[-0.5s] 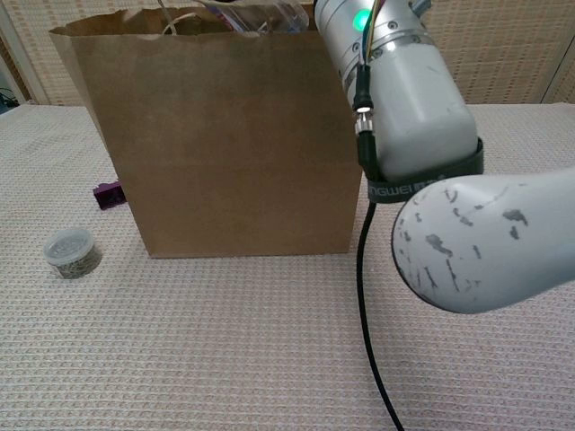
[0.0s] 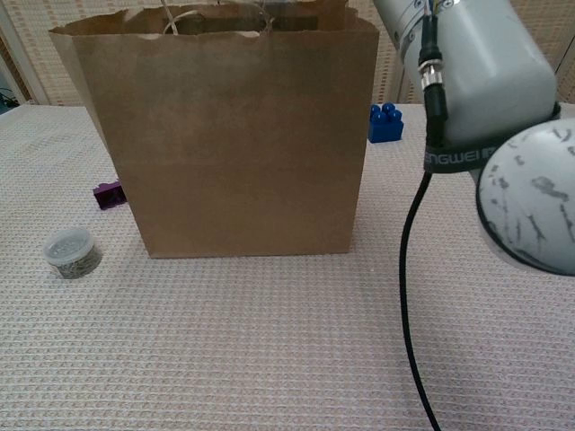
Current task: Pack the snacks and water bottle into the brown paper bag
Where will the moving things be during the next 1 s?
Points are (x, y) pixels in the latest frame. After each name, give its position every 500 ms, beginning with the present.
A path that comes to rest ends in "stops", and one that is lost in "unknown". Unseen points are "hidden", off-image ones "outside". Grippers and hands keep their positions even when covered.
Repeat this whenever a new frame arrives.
clear plastic water bottle: (261, 4) (268, 11) (272, 36)

